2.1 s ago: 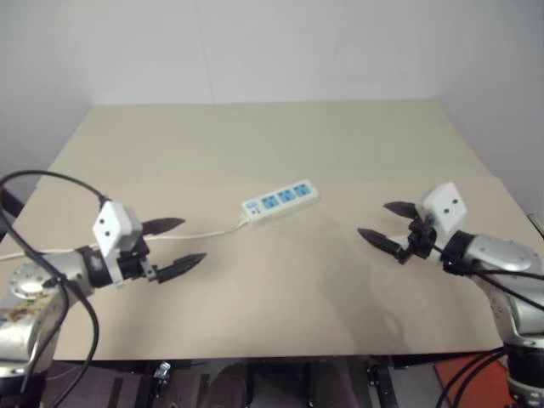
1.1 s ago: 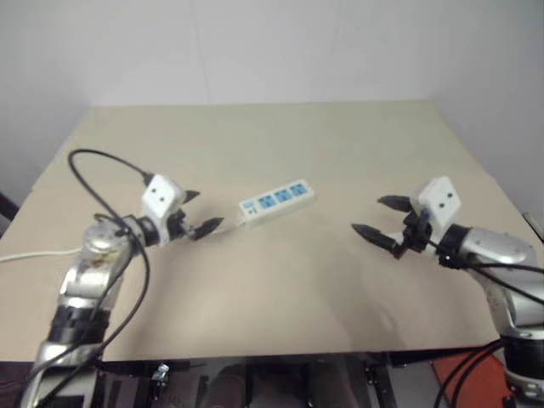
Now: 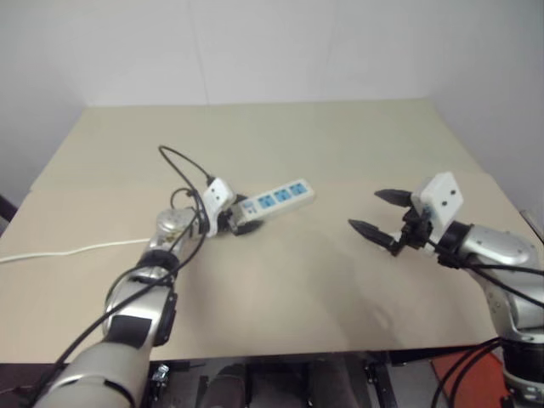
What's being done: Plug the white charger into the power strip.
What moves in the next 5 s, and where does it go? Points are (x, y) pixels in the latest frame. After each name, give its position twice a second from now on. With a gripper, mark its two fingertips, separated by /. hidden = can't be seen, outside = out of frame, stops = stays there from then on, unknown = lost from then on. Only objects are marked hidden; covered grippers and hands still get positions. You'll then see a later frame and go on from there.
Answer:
white power strip with blue sockets: (279, 201) (280, 201) (287, 217) (296, 243) (297, 243) (298, 245) (299, 255) stops
white charger: (396, 244) (396, 244) (396, 244) (396, 244) (396, 244) (396, 244) (396, 244) (396, 244) (394, 243) (378, 234) (329, 208)
left gripper: (250, 198)/(264, 222) (250, 203)/(266, 223) (254, 215)/(268, 239) (260, 233)/(271, 264) (268, 233)/(278, 264) (272, 235)/(280, 264) (272, 243)/(279, 273) stops
right gripper: (374, 193)/(348, 220) (372, 192)/(346, 220) (371, 195)/(344, 223) (371, 197)/(343, 224) (370, 193)/(344, 222) (372, 192)/(345, 222) (391, 201)/(380, 237) (391, 218)/(393, 250) (390, 232)/(398, 258) (374, 228)/(376, 243) (325, 201)/(321, 218)

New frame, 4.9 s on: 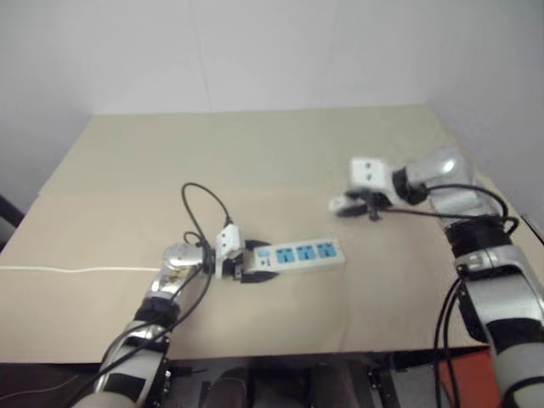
white power strip with blue sockets: (299, 256) (298, 262) (297, 263) (296, 264) (295, 264) (293, 266) (294, 267) (292, 268) (291, 270) (289, 270) (287, 272)
white charger: (342, 204) (278, 224) (275, 233) (275, 239) (275, 243) (273, 244) (276, 247) (275, 251) (275, 253) stops
left gripper: (272, 244)/(280, 274) (270, 247)/(276, 278) (269, 247)/(275, 278) (268, 247)/(274, 279) (267, 247)/(274, 279) (265, 249)/(271, 280) (266, 251)/(272, 282) (264, 251)/(271, 283) (263, 253)/(270, 285) (262, 255)/(268, 286) (259, 256)/(265, 287)
right gripper: (338, 197)/(335, 214) (270, 218)/(265, 231) (268, 228)/(263, 241) (269, 234)/(265, 247) (269, 237)/(265, 251) (267, 239)/(263, 251) (270, 242)/(265, 254) (269, 245)/(265, 258) (270, 247)/(265, 261) (270, 249)/(265, 263) (268, 250)/(263, 264)

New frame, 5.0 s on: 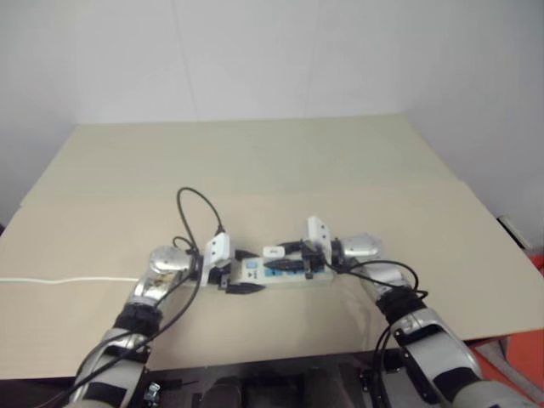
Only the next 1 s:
left gripper: (259, 256)/(265, 287) (252, 257)/(258, 294) (246, 250)/(246, 287)
right gripper: (268, 250)/(263, 264) (275, 245)/(272, 276) (303, 245)/(300, 276)

